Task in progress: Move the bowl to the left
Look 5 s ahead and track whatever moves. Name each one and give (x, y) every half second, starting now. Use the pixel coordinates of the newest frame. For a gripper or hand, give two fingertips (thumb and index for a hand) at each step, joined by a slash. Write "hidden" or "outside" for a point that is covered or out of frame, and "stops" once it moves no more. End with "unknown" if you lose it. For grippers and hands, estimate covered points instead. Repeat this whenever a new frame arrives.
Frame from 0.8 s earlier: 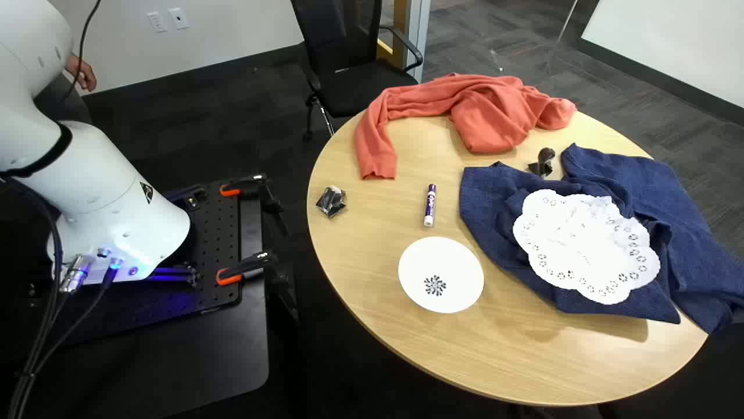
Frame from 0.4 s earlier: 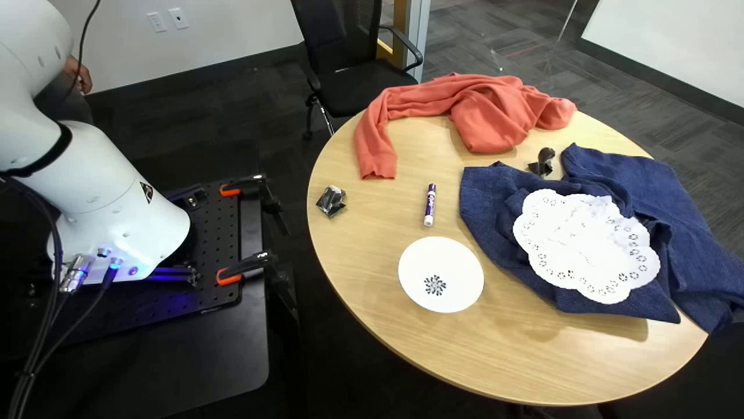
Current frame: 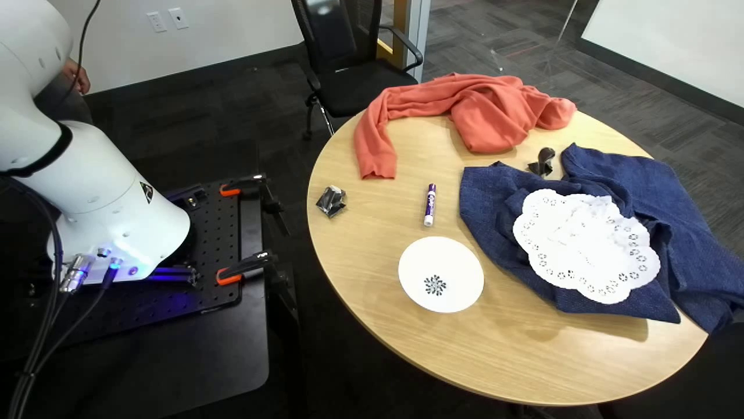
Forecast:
white bowl with floral print: (441, 275) (441, 275) (441, 275) (441, 275) (441, 275) (441, 275) (441, 275) (441, 275) (441, 275) (449, 274) (457, 263)
gripper: (347, 51)/(333, 20) (408, 118)/(381, 87) (439, 175)/(415, 145) (443, 192)/(422, 164) (442, 195)/(420, 166) (441, 216)/(419, 187) (442, 238)/(422, 209) (446, 253)/(425, 224) (447, 263)/(428, 236) (441, 260)/(434, 250) (441, 249)/(439, 246)

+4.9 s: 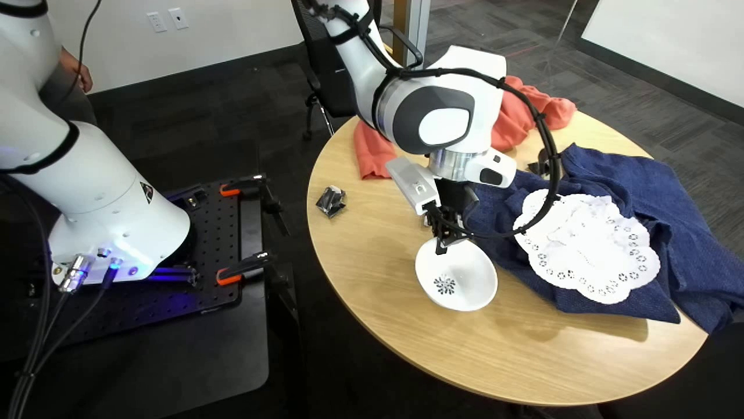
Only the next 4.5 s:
white bowl with floral print: (456, 274) (460, 236) (465, 198) (463, 168) (452, 149) (445, 146) stops
human hand: (84, 90)/(88, 92) (82, 88)/(87, 91) (80, 87)/(85, 90) (76, 85)/(81, 87) (68, 79)/(73, 82) stops
gripper: (441, 252)/(439, 249) (443, 229)/(441, 227) (445, 184)/(442, 182) (440, 157)/(437, 156) (430, 140)/(426, 140) (422, 139)/(419, 139) (420, 141)/(416, 141) (420, 143)/(416, 143) (431, 135)/(410, 137) (435, 108)/(401, 114)

